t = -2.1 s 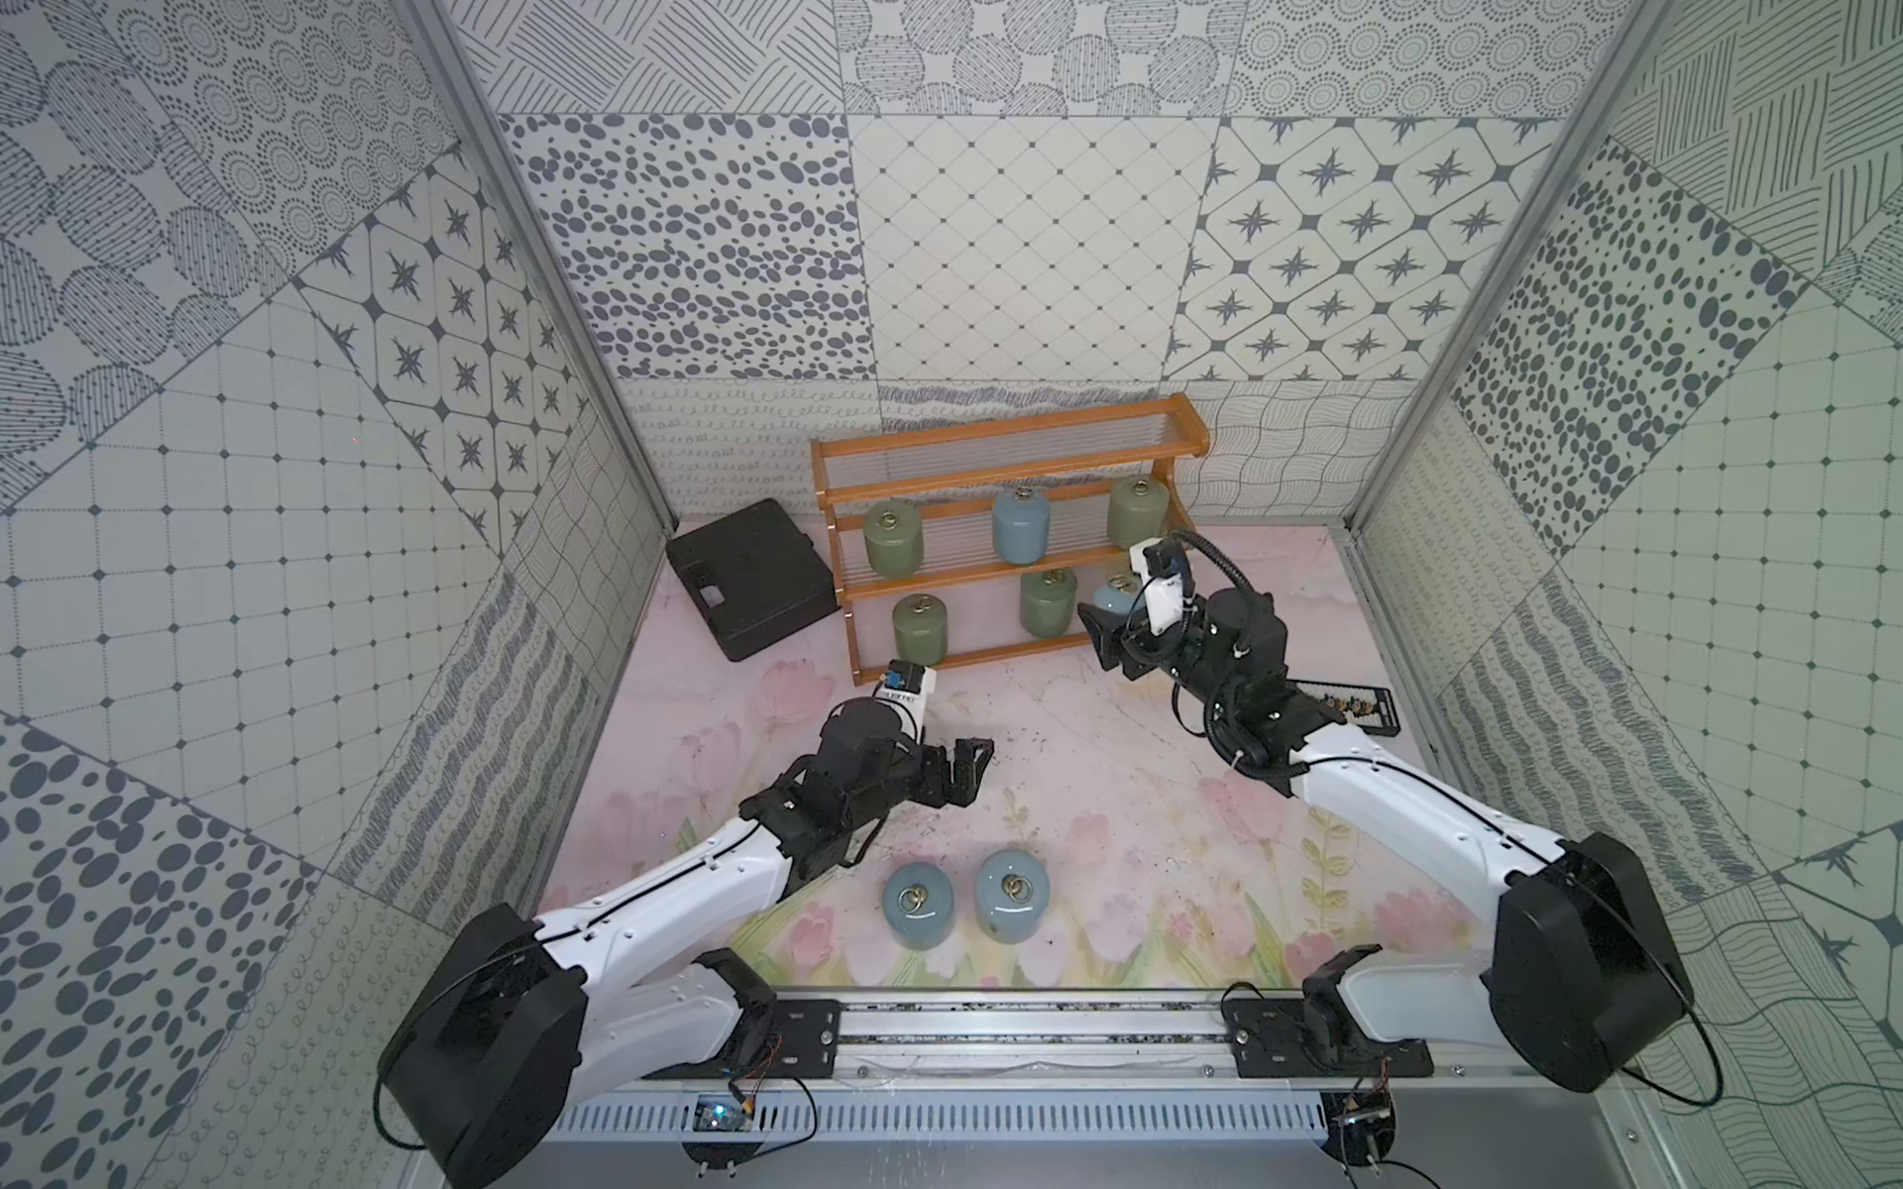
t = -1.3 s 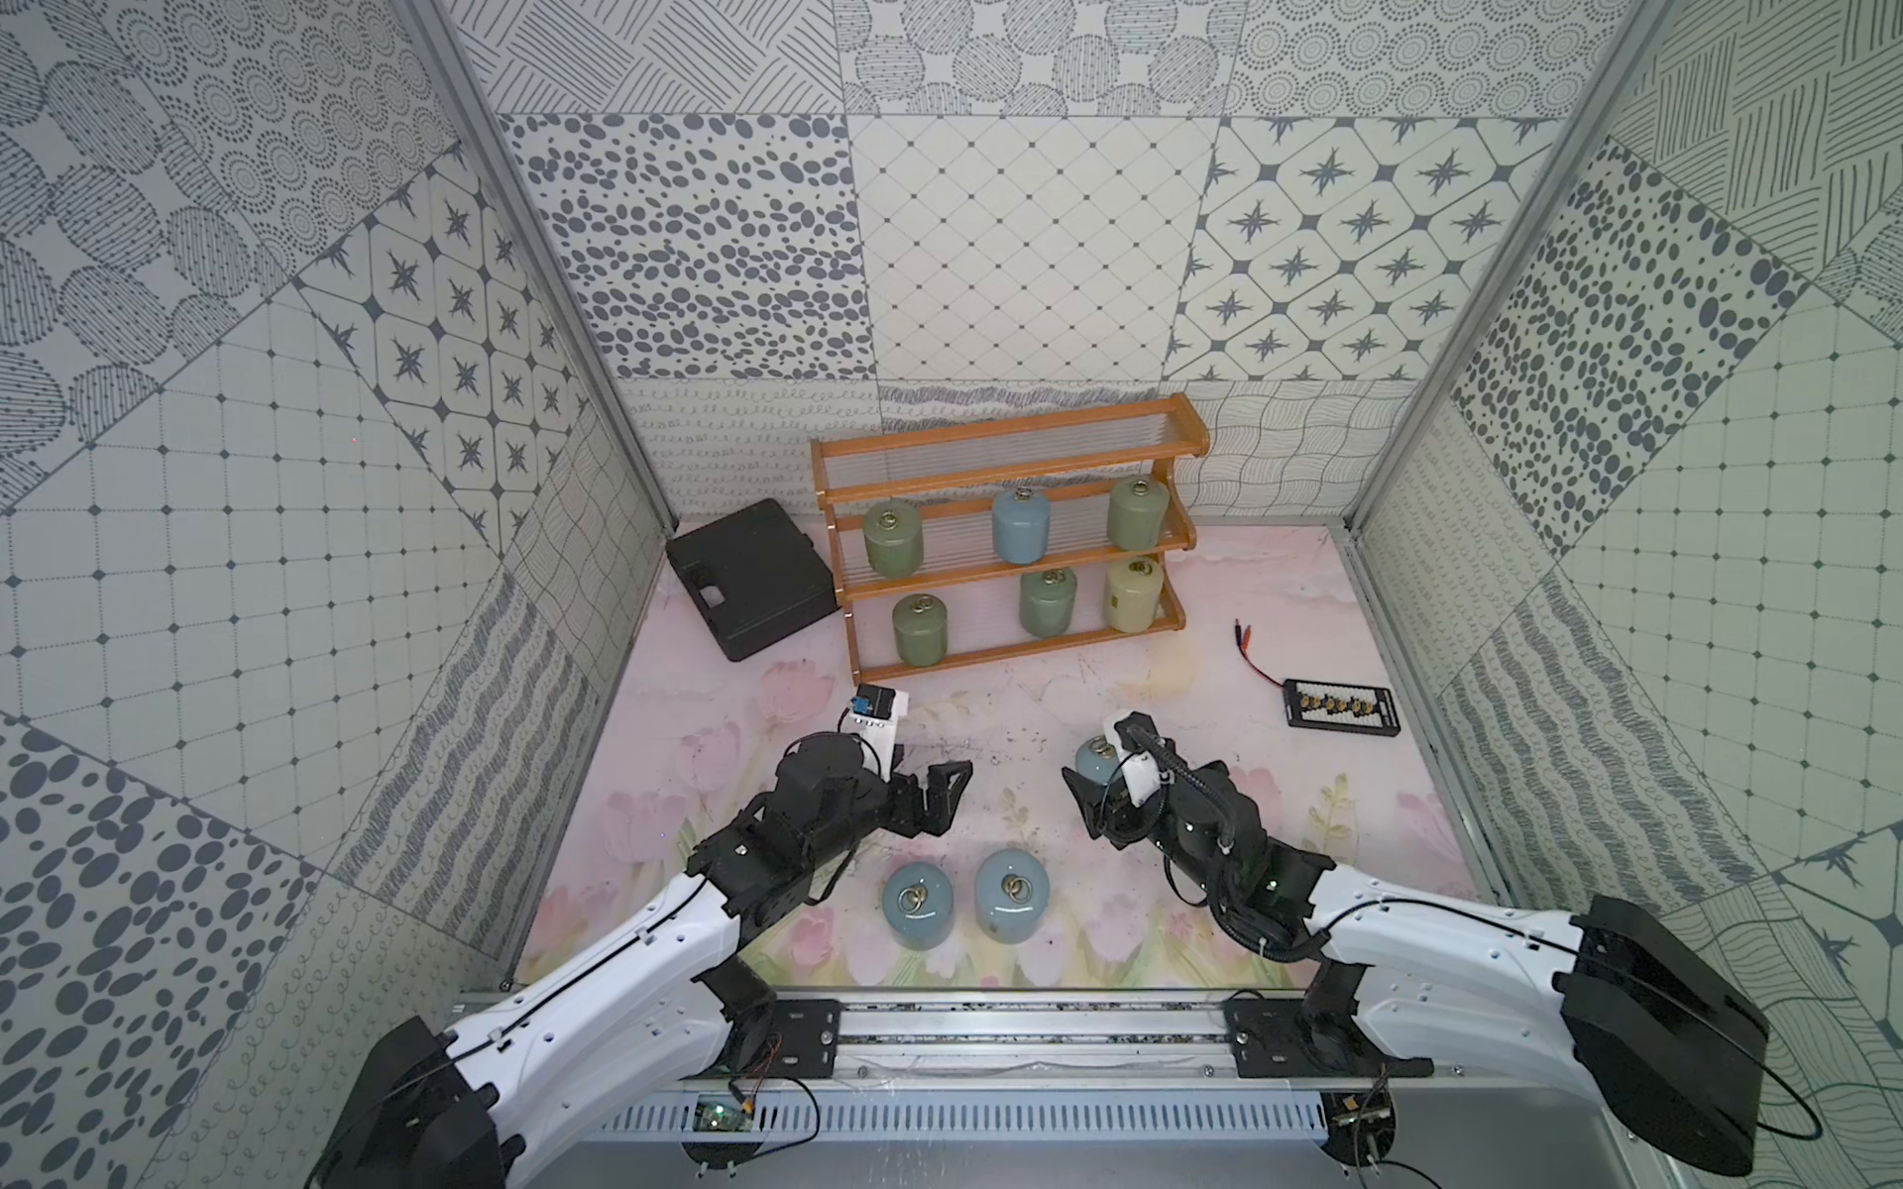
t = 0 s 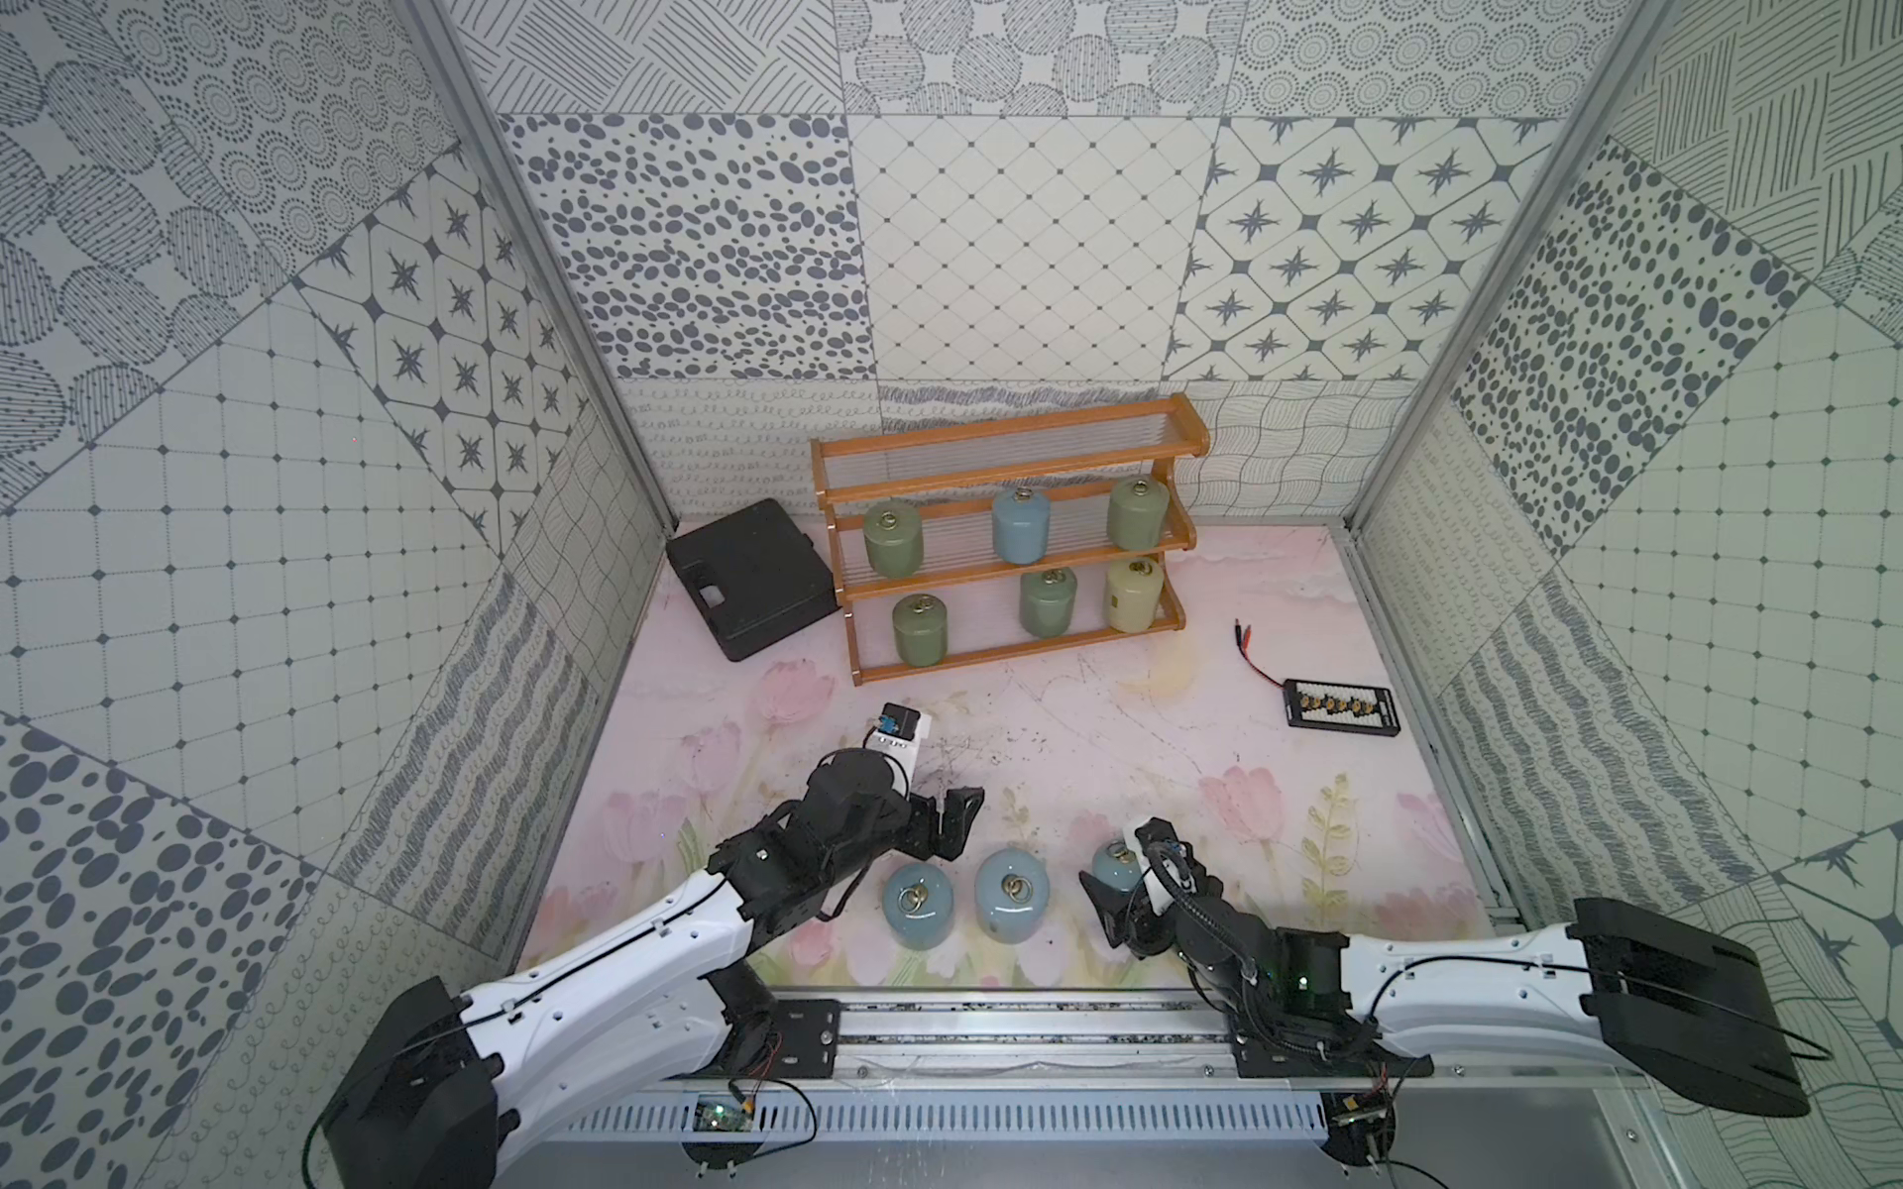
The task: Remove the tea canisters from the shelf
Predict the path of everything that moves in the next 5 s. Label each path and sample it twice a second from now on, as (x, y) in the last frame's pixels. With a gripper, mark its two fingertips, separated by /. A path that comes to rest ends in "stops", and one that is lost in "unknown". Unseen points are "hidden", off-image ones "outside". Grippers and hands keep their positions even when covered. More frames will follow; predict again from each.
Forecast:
robot's right gripper: (1082, 876)/(1131, 840) (1089, 872)/(1139, 839) (1086, 876)/(1138, 842) (1082, 878)/(1139, 841) (1082, 878)/(1142, 841) (1084, 885)/(1145, 849) (1084, 894)/(1145, 857) (1074, 905)/(1134, 862) (1067, 911)/(1126, 865) (1059, 912)/(1120, 864) (1068, 886)/(1132, 841)

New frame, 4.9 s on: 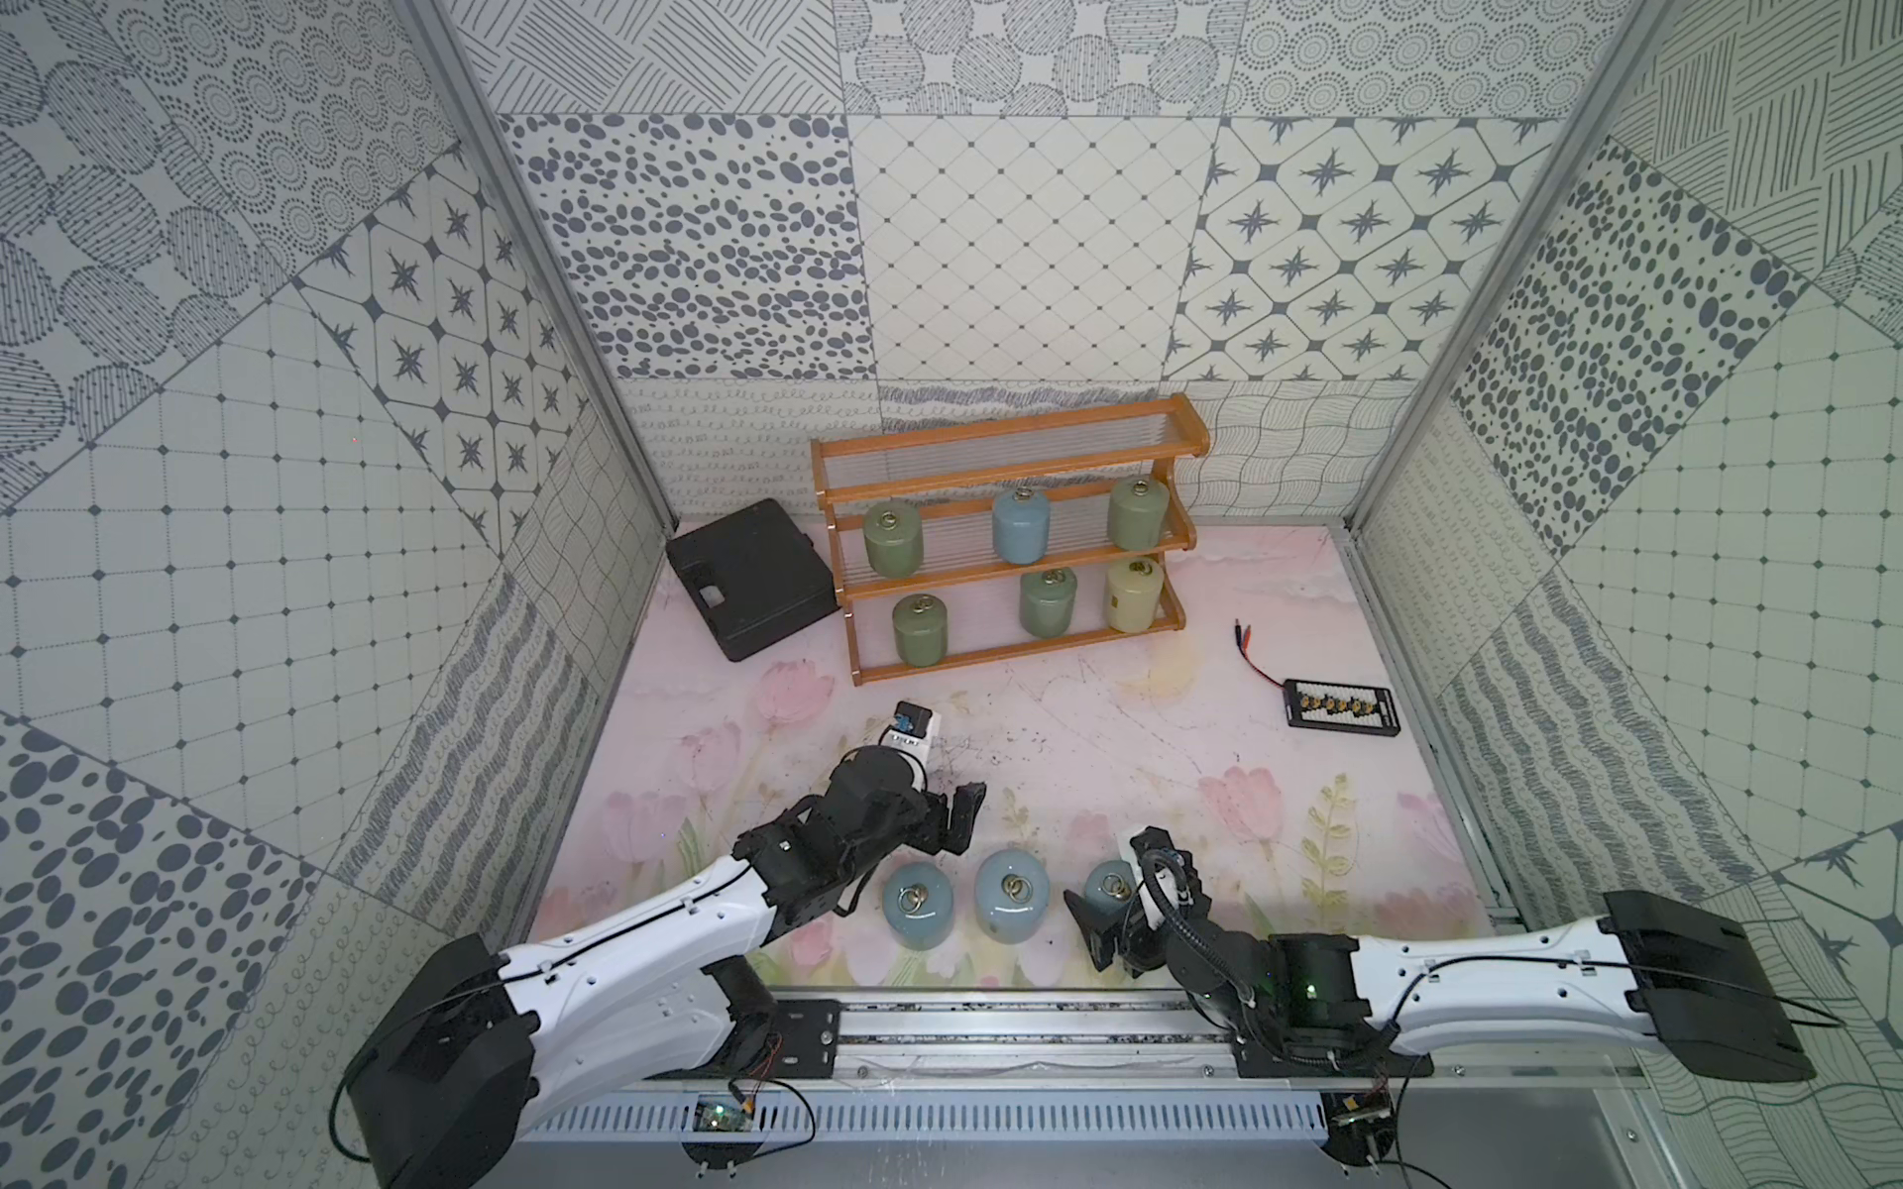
green tea canister: (892, 538) (892, 538) (892, 538) (892, 538) (892, 538) (892, 538) (893, 538) (896, 540) (906, 558) (921, 614) (947, 688)
robot's left gripper: (913, 764)/(982, 789) (899, 716)/(971, 734) (870, 634)/(944, 640) (861, 580)/(932, 581) (863, 555)/(933, 555) (867, 533)/(937, 536) (870, 521)/(933, 525) (872, 523)/(929, 527) (885, 538)/(942, 547) (902, 597)/(956, 609) (935, 672)/(982, 692)
robot's right gripper: (1066, 896)/(1128, 850) (1073, 835)/(1142, 792) (1071, 755)/(1140, 724) stops

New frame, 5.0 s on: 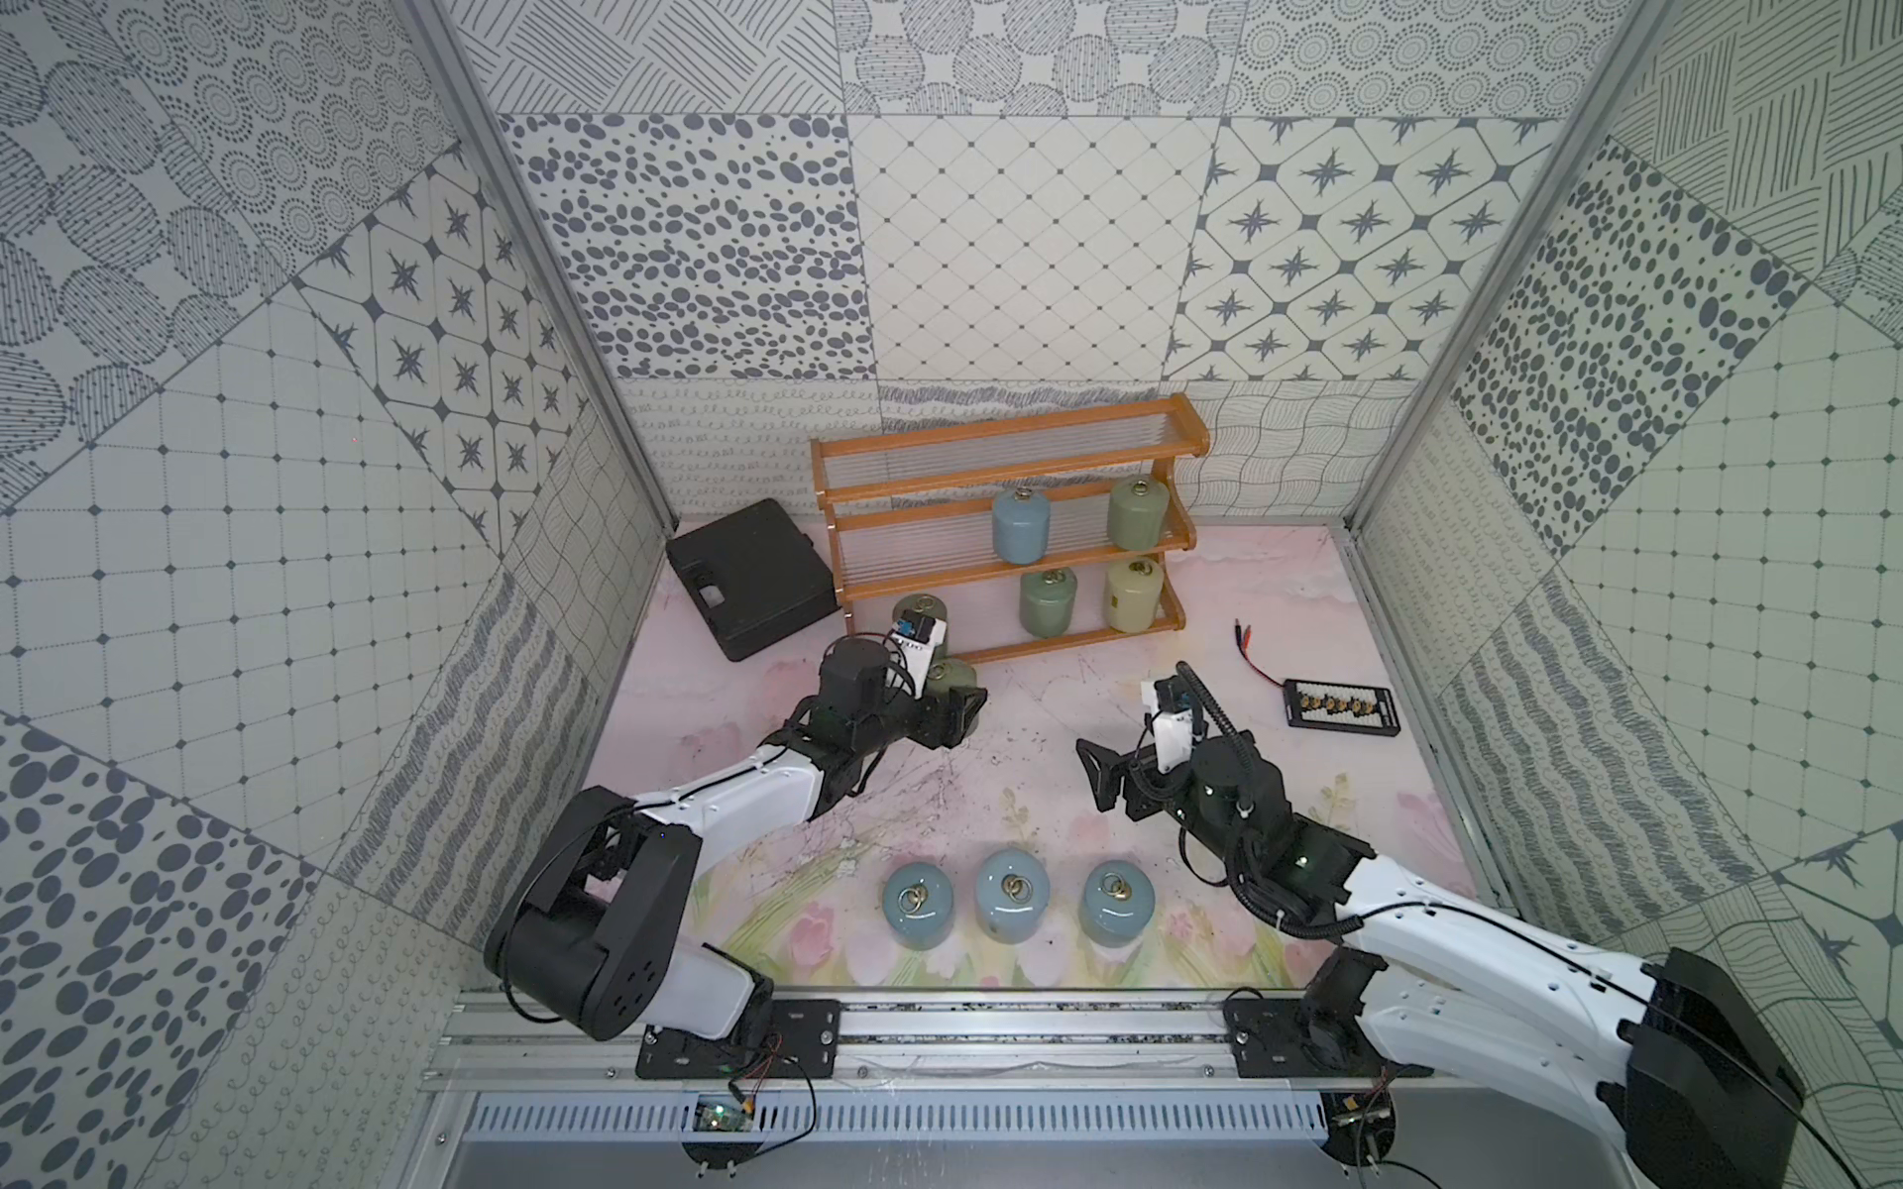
green tea canister: (948, 693) (976, 728) (995, 753) (998, 763) (1002, 773) (998, 779) (997, 785) (999, 792) stops
robot's left gripper: (938, 675)/(984, 695) (980, 716)/(1020, 741) (994, 741)/(1031, 768) (1004, 747)/(1039, 776) (1003, 753)/(1037, 786) (1002, 756)/(1038, 793) (1002, 760)/(1038, 797) (999, 764)/(1037, 804) stops

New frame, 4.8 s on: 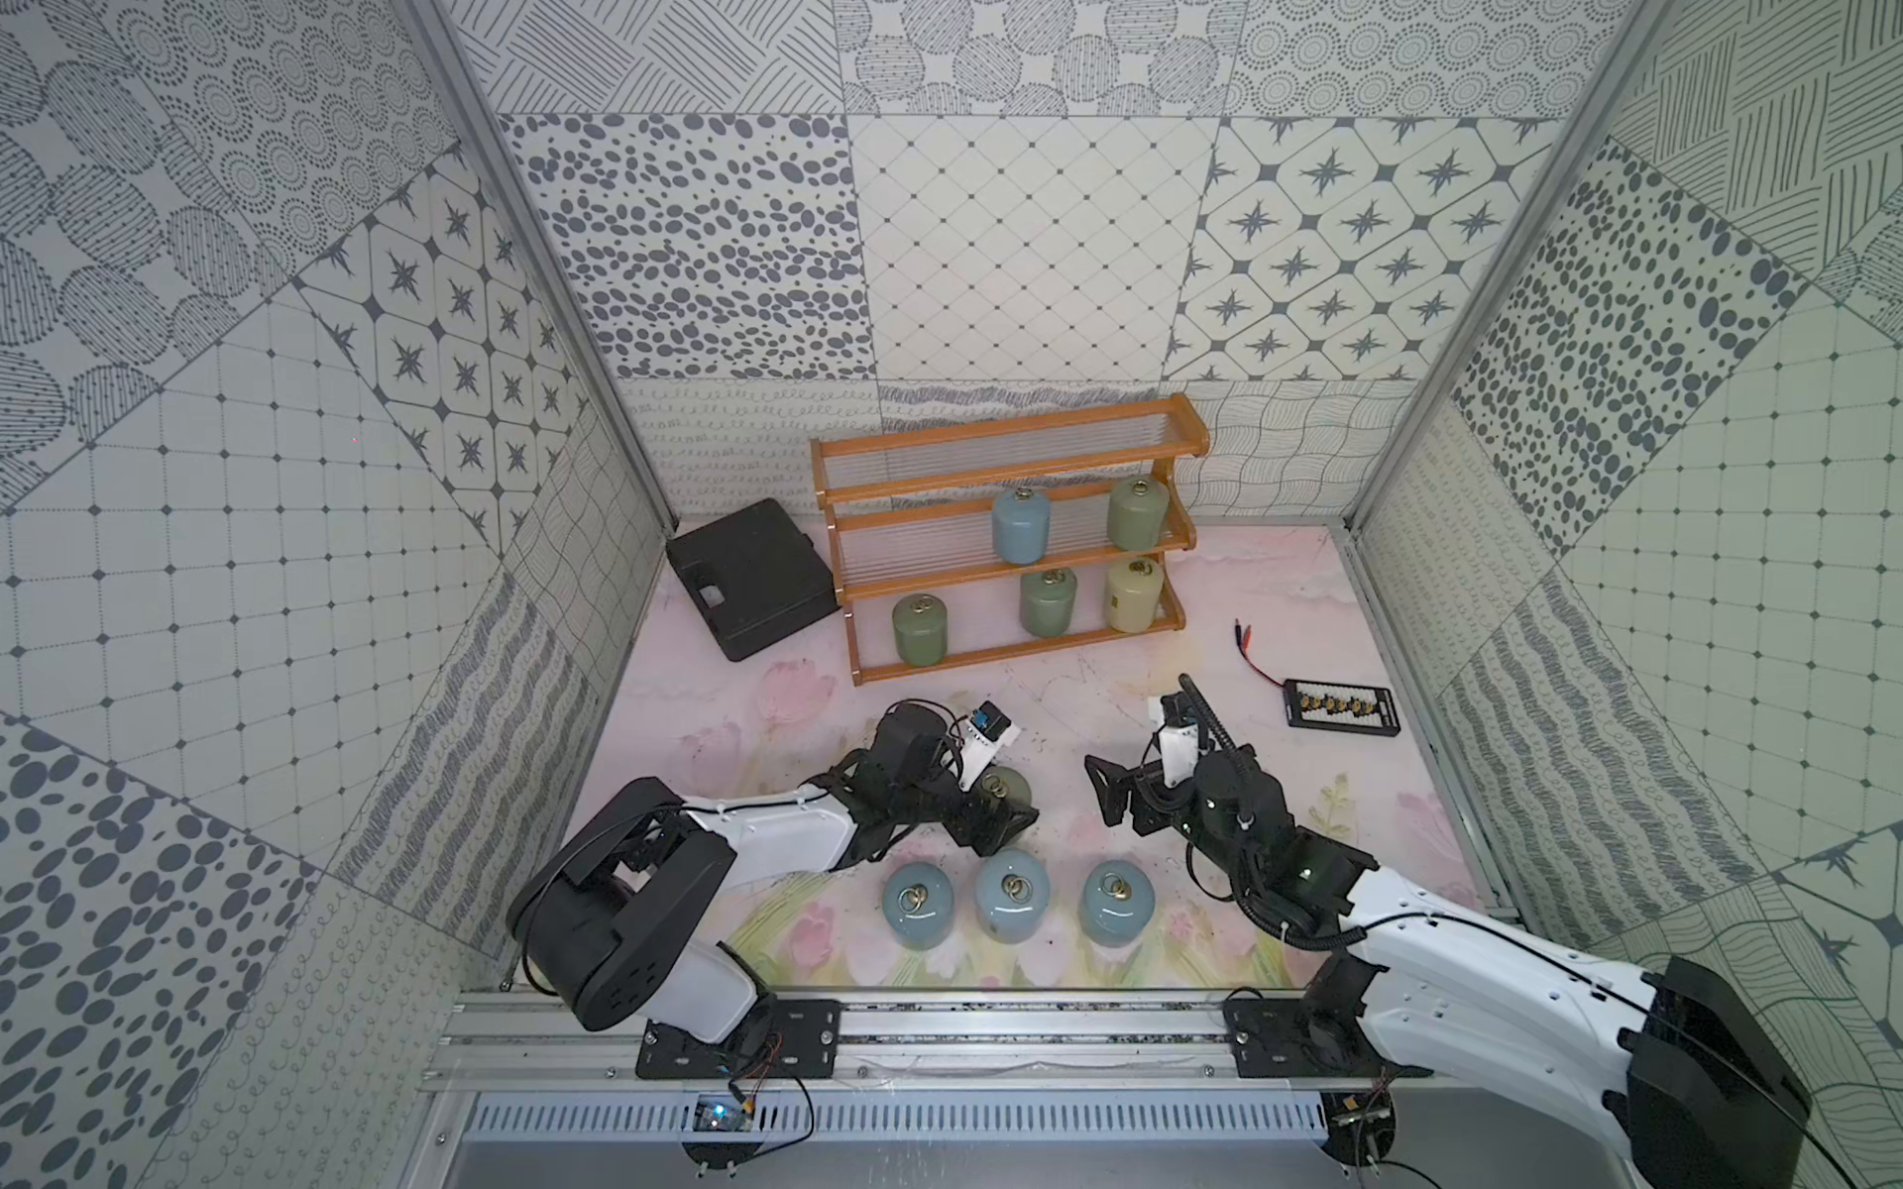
blue tea canister: (1020, 523) (1020, 523) (1020, 523) (1020, 523) (1020, 523) (1020, 523) (1022, 523) (1033, 524) (1041, 543) (1060, 582) (1081, 652)
robot's left gripper: (996, 772)/(1036, 818) (997, 759)/(1039, 810) (970, 713)/(1024, 760) (917, 710)/(981, 744) (899, 730)/(965, 759) (893, 752)/(958, 776) stops
robot's right gripper: (1088, 759)/(1154, 739) (1091, 757)/(1157, 737) (1080, 701)/(1148, 679) (1040, 572)/(1104, 548) (1010, 542)/(1070, 516) (996, 520)/(1054, 494) (990, 514)/(1045, 490) (993, 516)/(1039, 494) (1006, 535)/(1052, 512) (1030, 579)/(1077, 555) (1052, 649)/(1098, 625)

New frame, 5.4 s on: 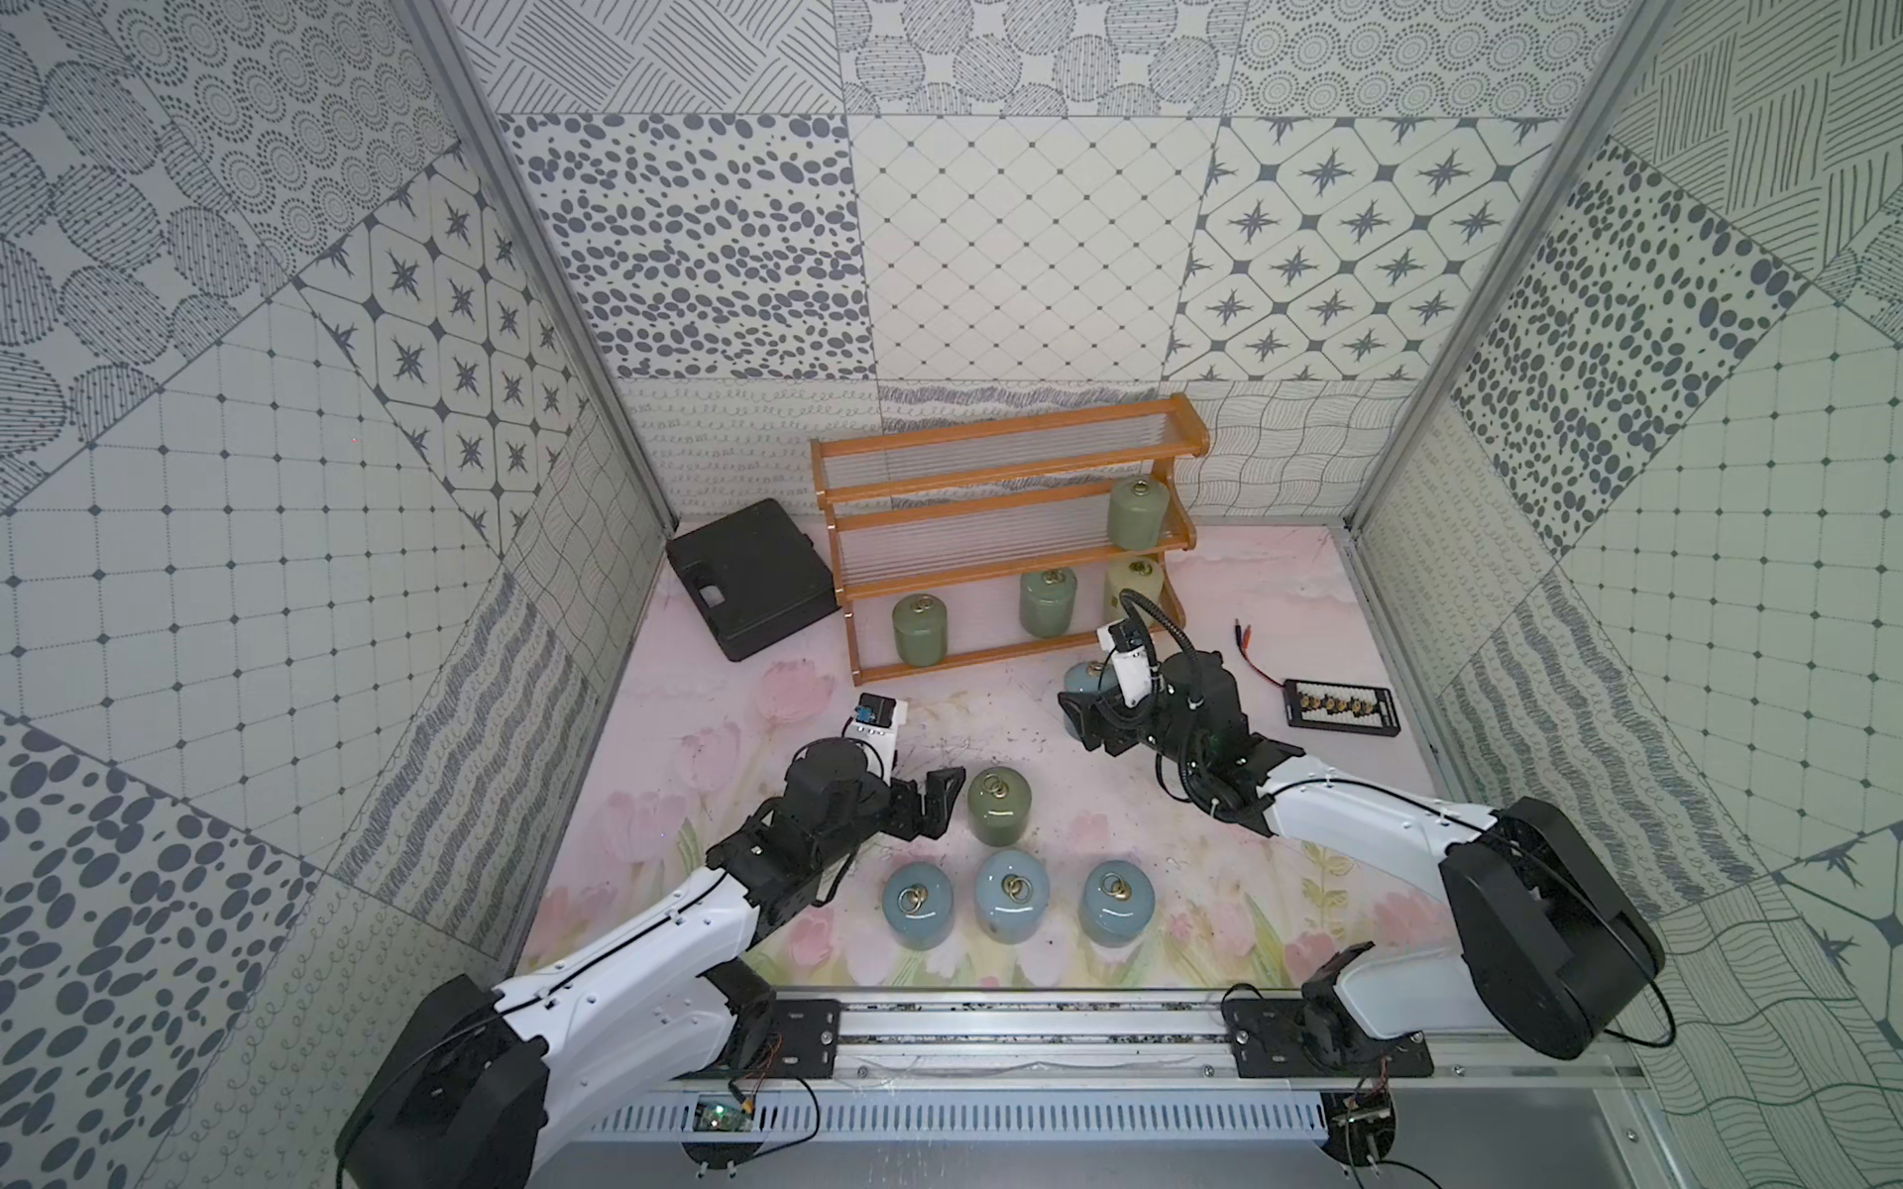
blue tea canister: (1088, 699) (1083, 743) (1088, 767) (1091, 773) stops
robot's left gripper: (898, 756)/(962, 774) (902, 754)/(966, 771) (902, 758)/(967, 776) (905, 758)/(970, 775) (909, 755)/(973, 772) (911, 754)/(975, 772) (916, 759)/(979, 778) (934, 759)/(996, 779) (938, 746)/(1001, 768) (904, 706)/(973, 724) (883, 664)/(954, 673)
robot's right gripper: (1058, 698)/(1105, 674) (1052, 743)/(1099, 718) (1059, 769)/(1106, 745) (1060, 771)/(1108, 750) (1057, 772)/(1109, 750) (1061, 772)/(1114, 750) (1064, 770)/(1118, 749) (1067, 764)/(1124, 743) (1067, 746)/(1130, 723) (1072, 739)/(1137, 718) (1084, 730)/(1150, 711)

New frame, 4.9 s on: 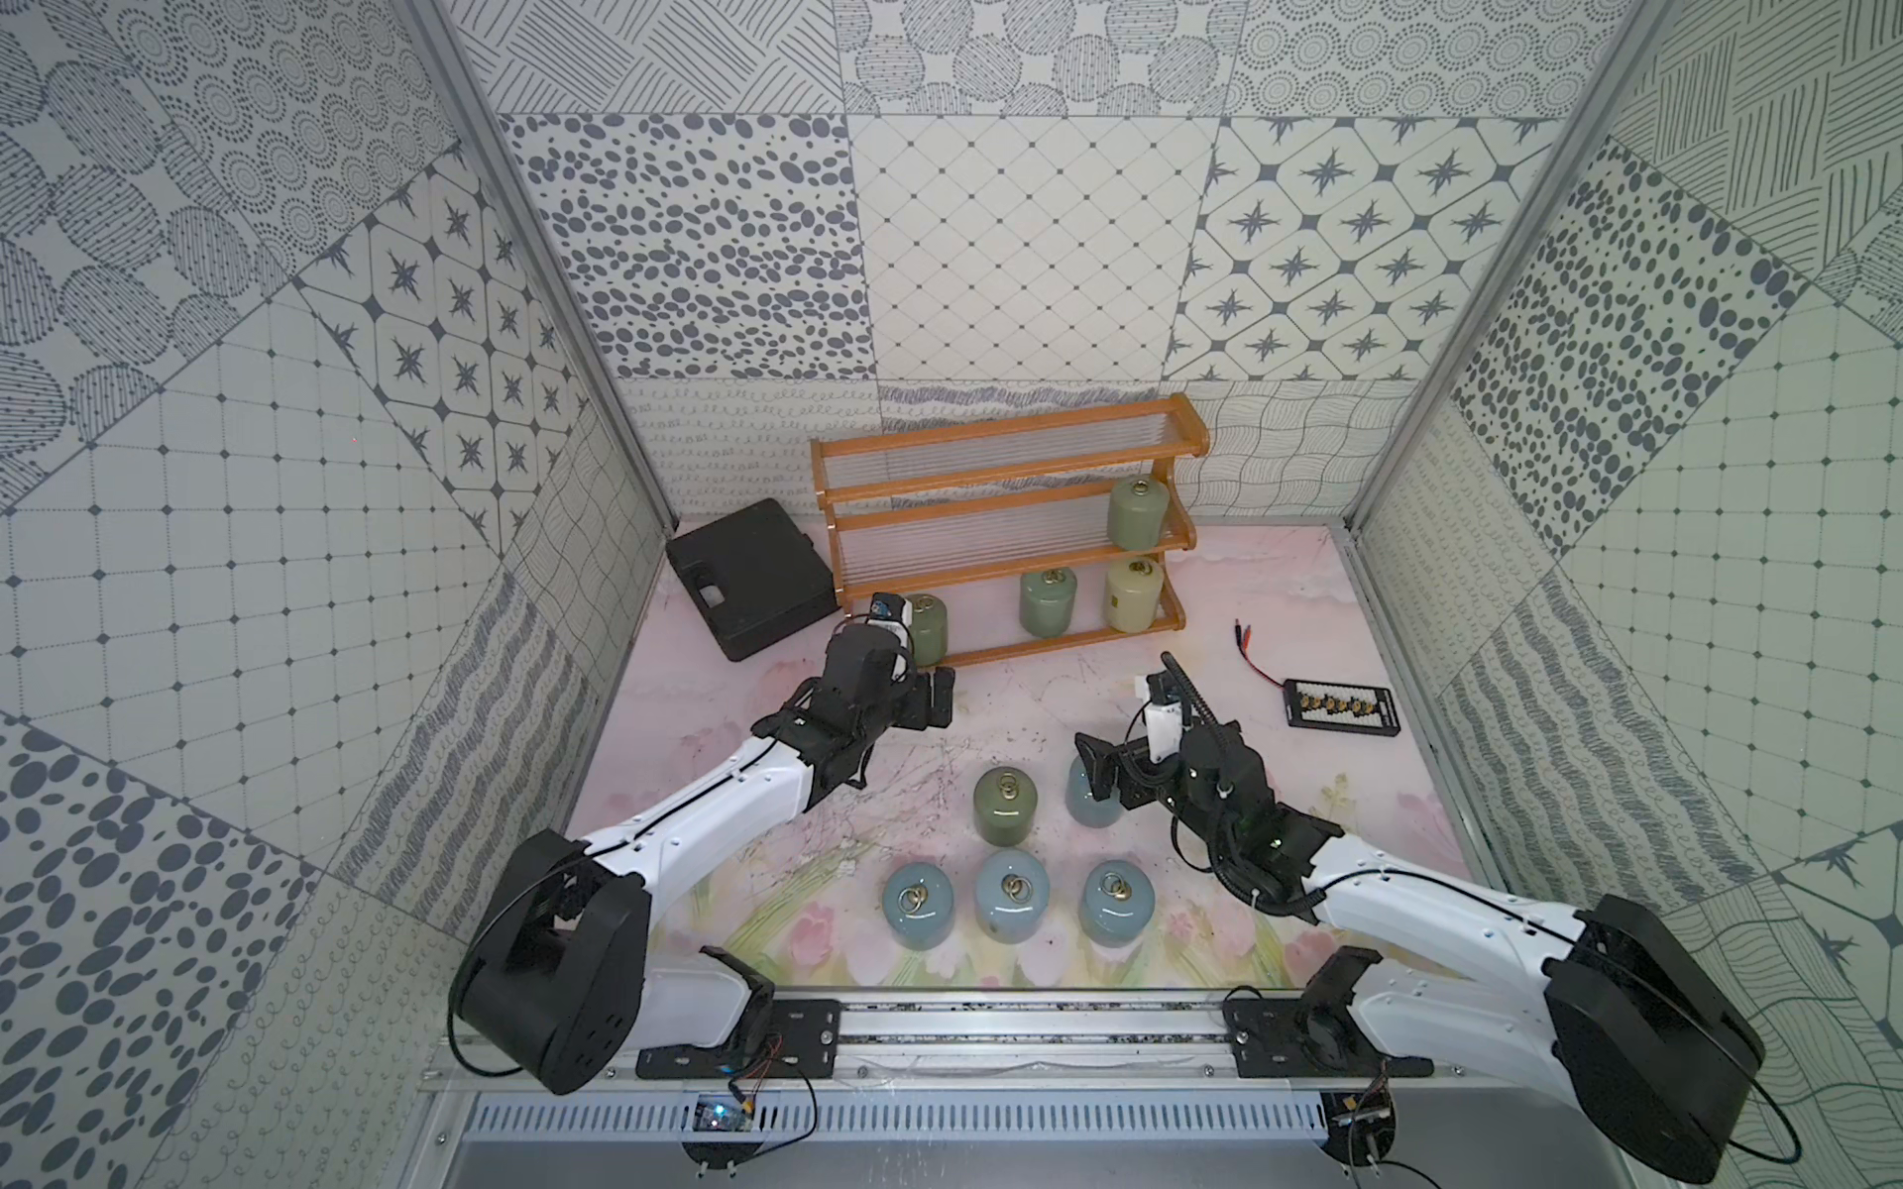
green tea canister: (1136, 514) (1136, 514) (1136, 514) (1136, 514) (1136, 514) (1139, 511) (1085, 538) (996, 624) (937, 693) (919, 734) (906, 771)
robot's left gripper: (881, 666)/(953, 676) (890, 663)/(960, 674) (892, 677)/(961, 688) (892, 694)/(959, 708) (883, 717)/(950, 728) (881, 721)/(948, 728) (861, 712)/(931, 716) (811, 703)/(885, 700) (788, 717)/(863, 709) stops
robot's right gripper: (1078, 736)/(1143, 717) (1129, 591)/(1196, 582) (1118, 524)/(1181, 511) (1107, 507)/(1168, 491) (1103, 503)/(1159, 486) (1101, 508)/(1146, 493) (1046, 543)/(1088, 521) (960, 637)/(996, 603) (903, 712)/(936, 671) (872, 770)/(904, 726) (872, 794)/(903, 751)

